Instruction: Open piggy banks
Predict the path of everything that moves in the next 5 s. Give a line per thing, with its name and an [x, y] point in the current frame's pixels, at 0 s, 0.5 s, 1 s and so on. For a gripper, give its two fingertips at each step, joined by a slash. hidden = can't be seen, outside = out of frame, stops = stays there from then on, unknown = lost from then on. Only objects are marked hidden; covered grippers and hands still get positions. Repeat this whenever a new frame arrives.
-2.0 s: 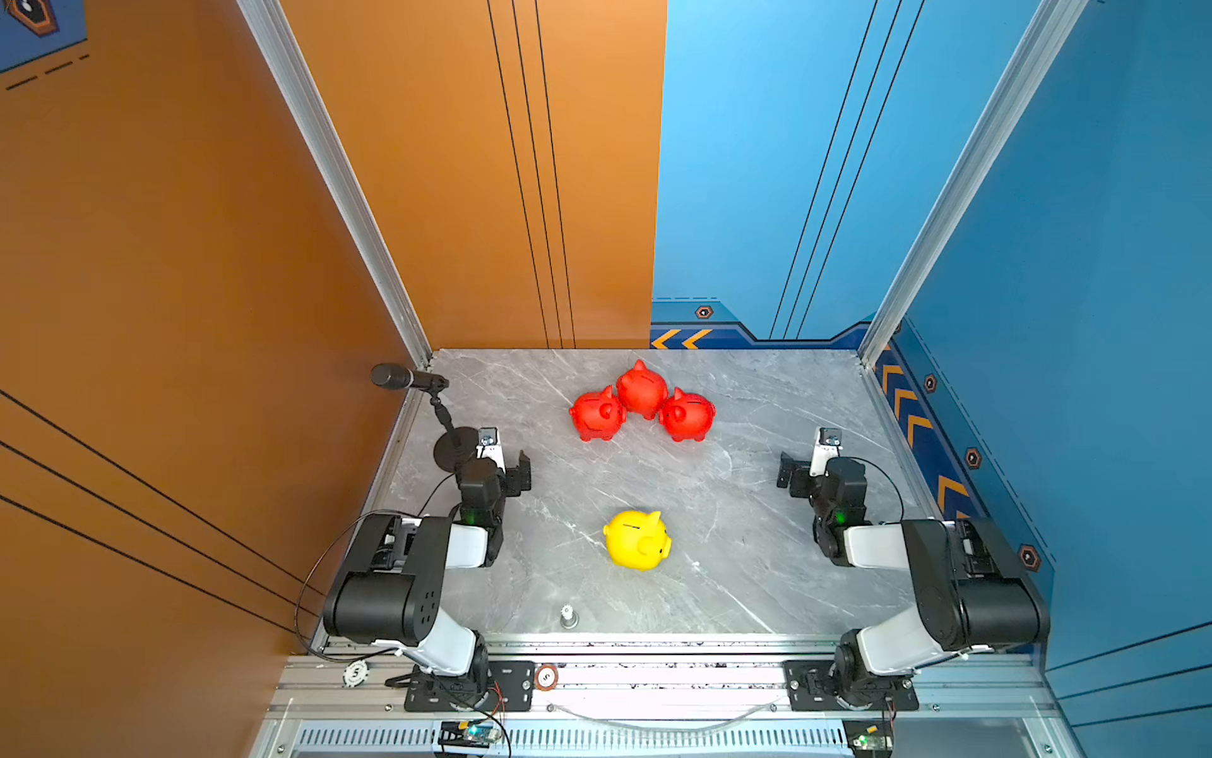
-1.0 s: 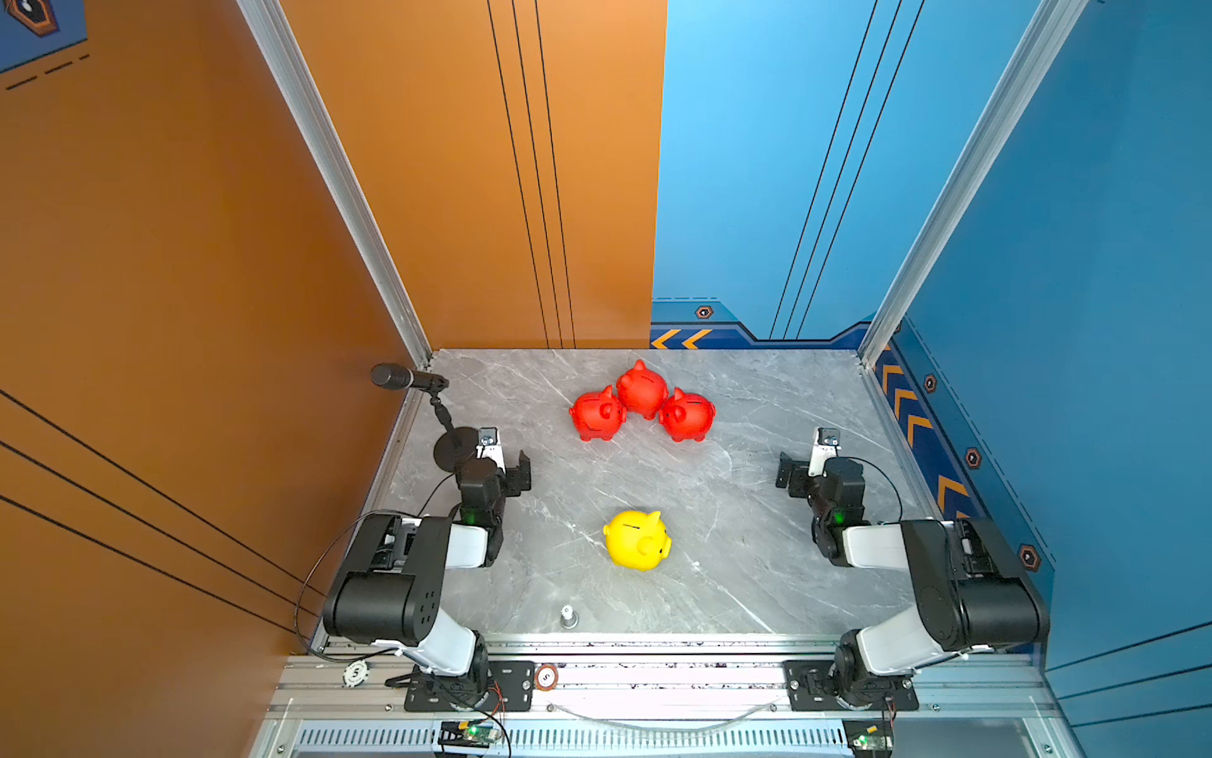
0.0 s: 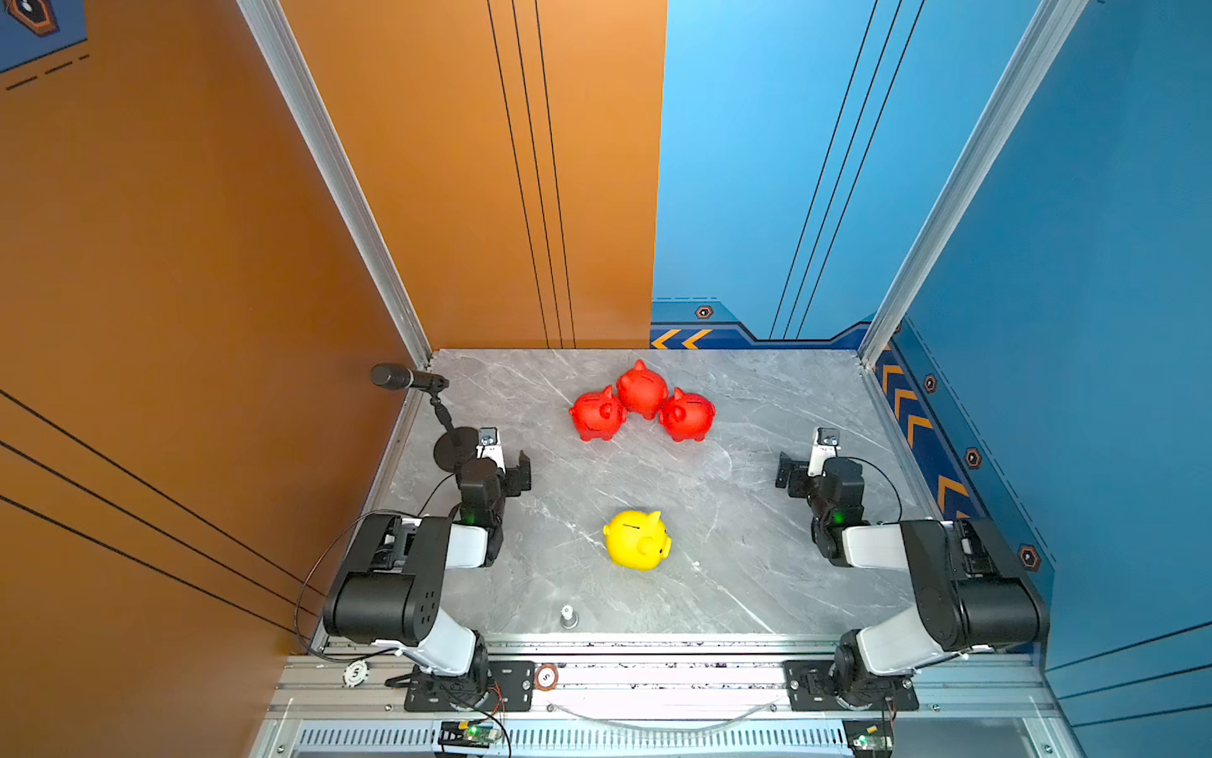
yellow piggy bank: [638, 540] [638, 540] [638, 540] [638, 540] [638, 540] [638, 540] [638, 538] [635, 519] [633, 514] [631, 515] [642, 510]
robot's left gripper: [475, 455]/[521, 453] [475, 455]/[521, 453] [475, 455]/[521, 453] [476, 455]/[521, 453] [491, 425]/[541, 421] [565, 525]/[615, 530] [605, 573]/[647, 570] [608, 558]/[647, 549] [598, 553]/[637, 547] [559, 561]/[602, 549] [571, 529]/[612, 517]
robot's right gripper: [783, 455]/[830, 458] [783, 455]/[830, 458] [784, 455]/[831, 458] [785, 454]/[832, 458] [778, 451]/[826, 453] [725, 441]/[772, 438] [714, 458]/[759, 458] [717, 458]/[762, 459] [682, 475]/[724, 469] [653, 486]/[694, 476] [669, 499]/[711, 485]

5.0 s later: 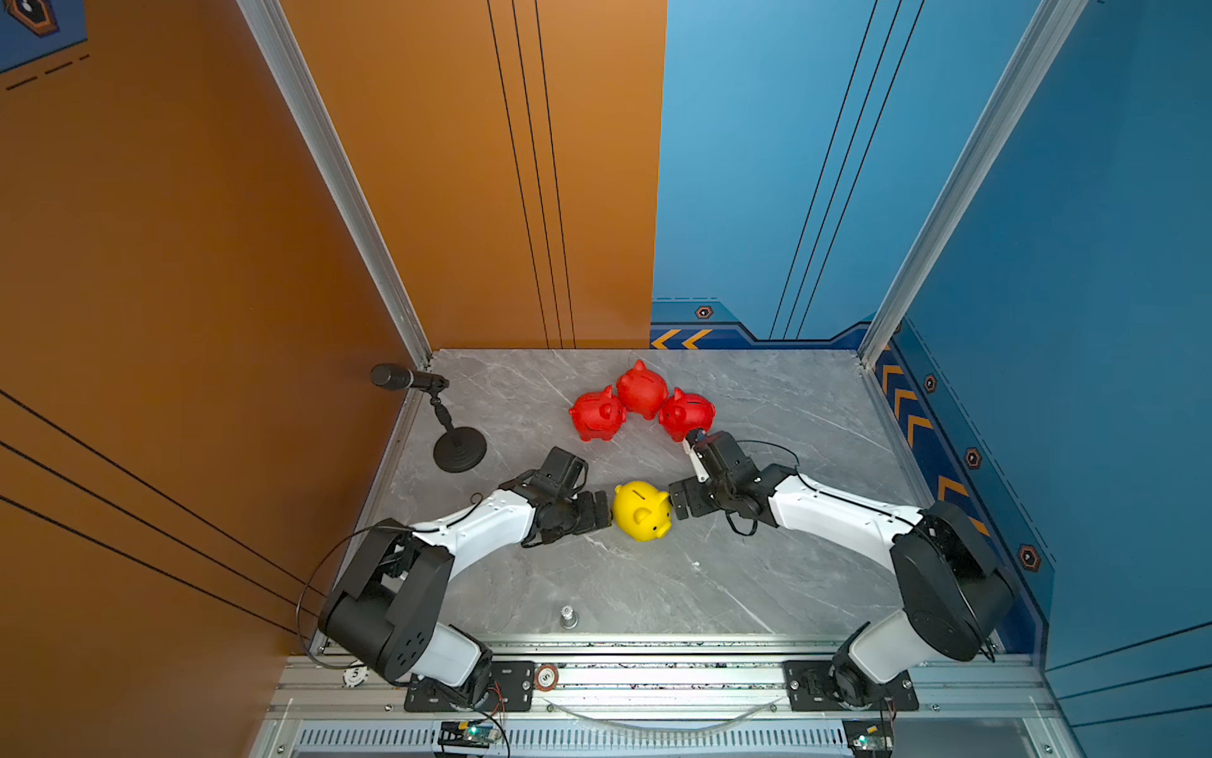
yellow piggy bank: [642, 510] [629, 550] [629, 550] [629, 550] [630, 551] [633, 550] [657, 550] [675, 534] [668, 520] [654, 516] [651, 514]
robot's left gripper: [571, 529]/[612, 517] [579, 513]/[620, 503] [581, 512]/[625, 519] [607, 525]/[644, 557] [607, 528]/[642, 565] [606, 537]/[640, 576] [615, 539]/[642, 572] [662, 524]/[691, 538] [634, 517]/[666, 516] [623, 508]/[654, 506] [629, 501]/[665, 506]
robot's right gripper: [669, 499]/[711, 485] [671, 516]/[713, 499] [691, 515]/[733, 501] [694, 517]/[736, 503] [693, 515]/[735, 501] [698, 509]/[740, 496] [711, 495]/[753, 486] [739, 480]/[782, 483] [716, 493]/[757, 490] [700, 504]/[741, 497] [680, 517]/[722, 510]

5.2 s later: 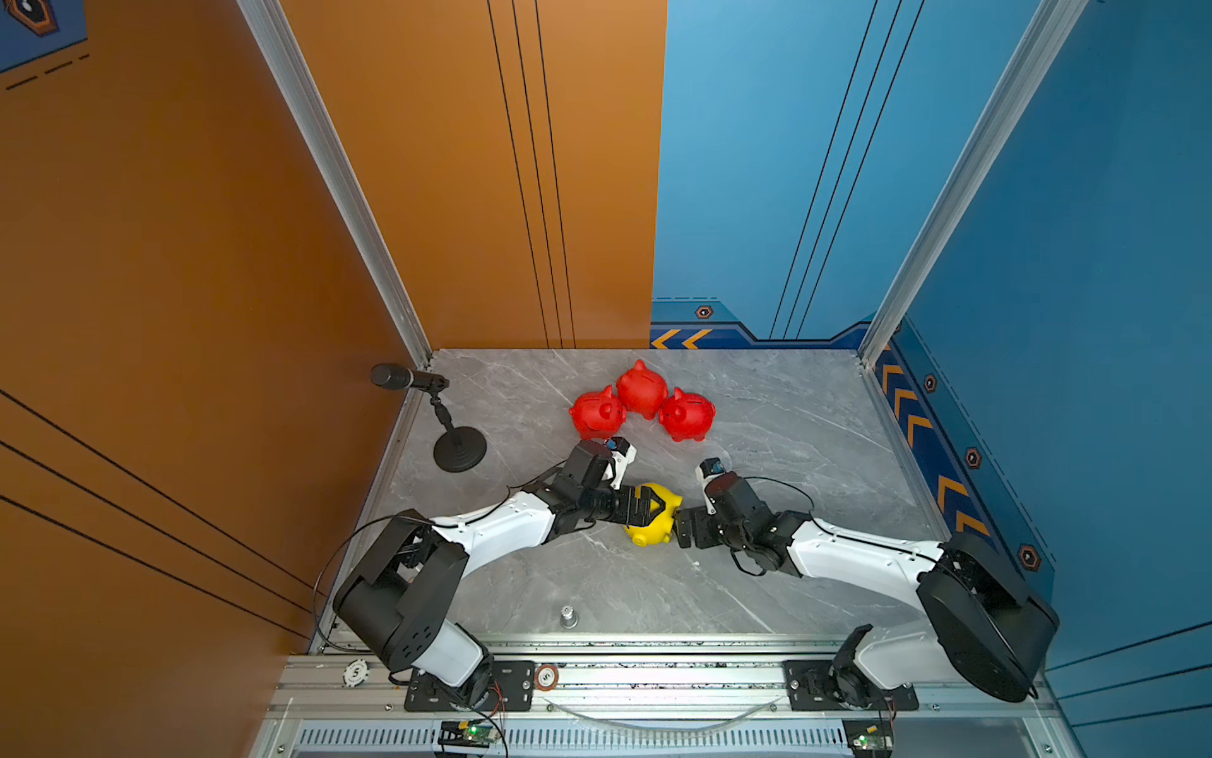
robot's left gripper: [628, 502]/[664, 507] [631, 490]/[667, 496] [632, 486]/[668, 489] stops
robot's right gripper: [672, 521]/[714, 513] [673, 522]/[712, 514] [681, 517]/[700, 513] [674, 514]/[681, 513] [666, 510]/[672, 510] [662, 508]/[667, 508] stops

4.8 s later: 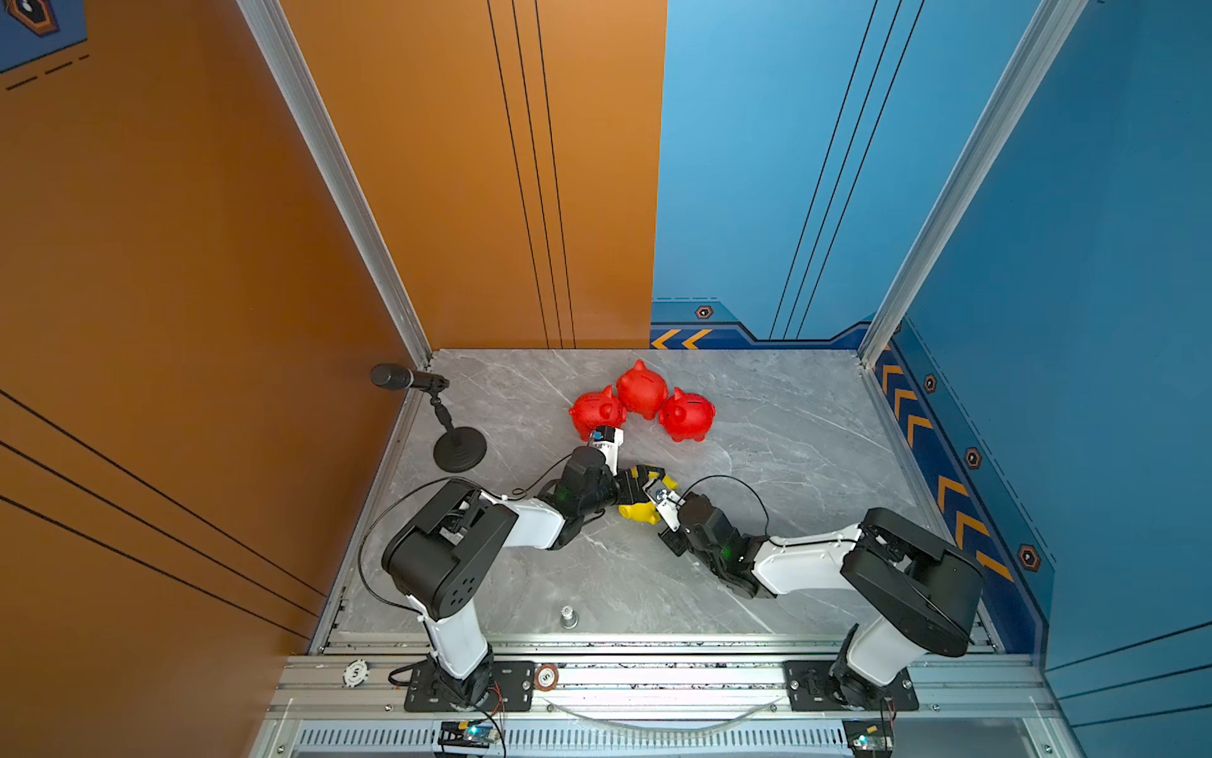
robot's left gripper: [632, 479]/[664, 479] [636, 482]/[668, 482] [640, 485]/[672, 484] [642, 484]/[674, 481] [646, 487]/[678, 482] [637, 494]/[672, 488] [635, 493]/[669, 486] [627, 495]/[657, 483] [623, 486]/[648, 471] [614, 487]/[637, 470] [601, 498]/[624, 483]
robot's right gripper: [660, 505]/[661, 504] [665, 509]/[666, 508] [673, 522]/[674, 521] [673, 541]/[674, 539] [680, 529]/[701, 509] [675, 513]/[694, 513] [657, 508]/[671, 516] [643, 508]/[656, 516] [635, 502]/[646, 512] [632, 497]/[642, 507] [630, 495]/[640, 503]

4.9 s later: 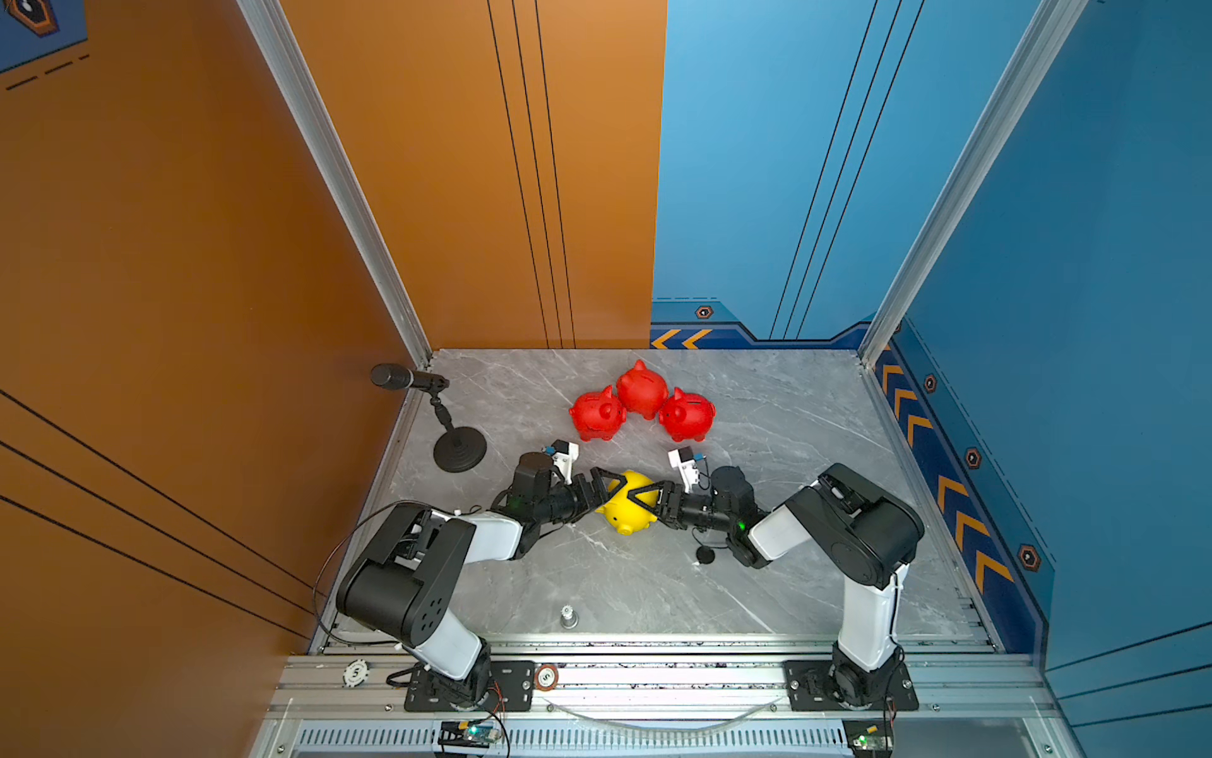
yellow piggy bank: [631, 502] [632, 500] [633, 497] [631, 495] [614, 490] [556, 491] [521, 478] [526, 463] stops
robot's left gripper: [601, 496]/[625, 481] [604, 503]/[627, 491] [606, 505]/[624, 495] [604, 502]/[623, 492] [588, 492]/[616, 484] [528, 490]/[568, 487] [494, 470]/[535, 473] [503, 452]/[541, 457] [497, 445]/[544, 442] [493, 457]/[542, 452] [497, 464]/[546, 460]
robot's right gripper: [630, 495]/[640, 504] [632, 493]/[640, 502] [635, 488]/[643, 497] [646, 482]/[656, 494] [664, 476]/[682, 482] [668, 493]/[692, 486] [665, 513]/[692, 500] [674, 524]/[703, 512] [678, 552]/[711, 539] [691, 558]/[716, 549] [694, 557]/[709, 551]

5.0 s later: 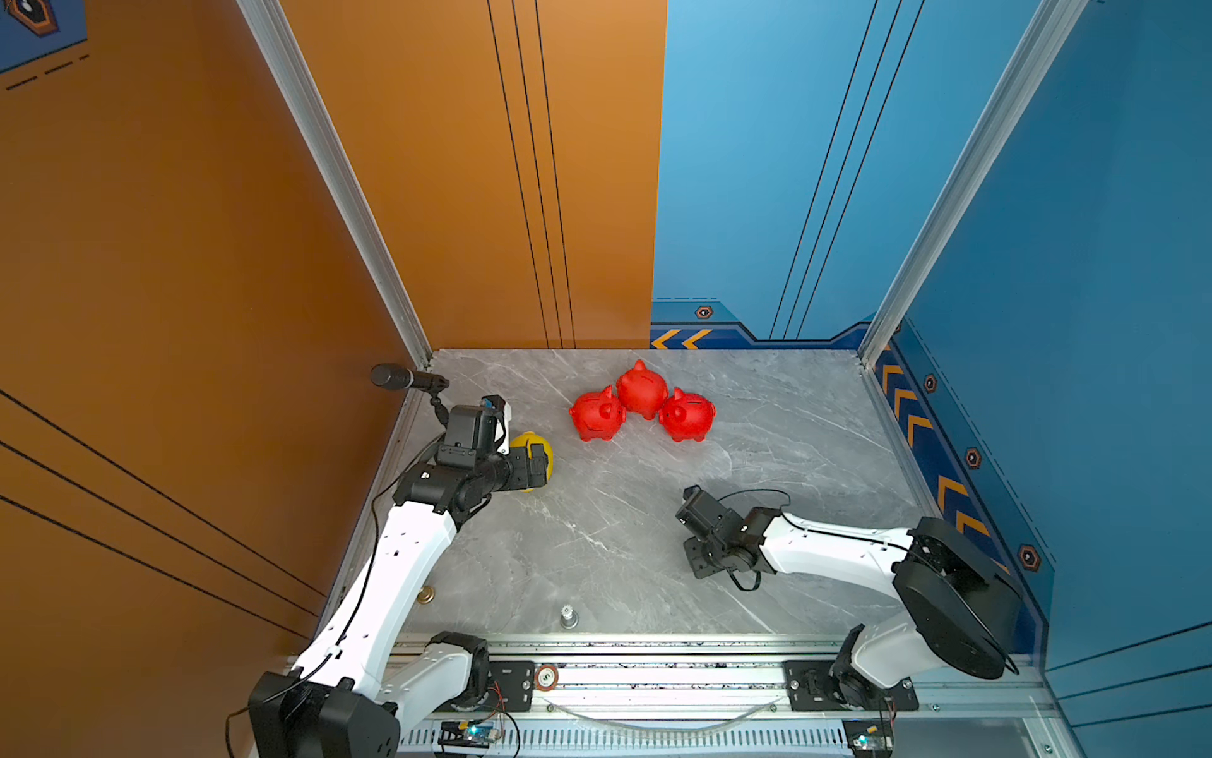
red piggy bank: [597, 413] [597, 413] [597, 413] [597, 413] [597, 413] [597, 413] [598, 414] [602, 416] [643, 451] [665, 472] [669, 476]
robot's left gripper: [497, 464]/[546, 460] [482, 499]/[533, 494] [464, 499]/[518, 493] [462, 500]/[516, 492] [480, 487]/[531, 480] [535, 443]/[581, 441] [573, 404]/[614, 401] [586, 390]/[623, 384] [625, 425]/[662, 424] [660, 436]/[696, 441] [608, 471]/[648, 479]
robot's right gripper: [693, 556]/[709, 551] [624, 536]/[637, 527] [552, 534]/[564, 526] [527, 520]/[547, 511] [571, 515]/[609, 498] [639, 495]/[678, 481] [673, 493]/[713, 482] [690, 493]/[729, 483] [699, 488]/[739, 479] [723, 479]/[767, 480] [699, 442]/[724, 444]

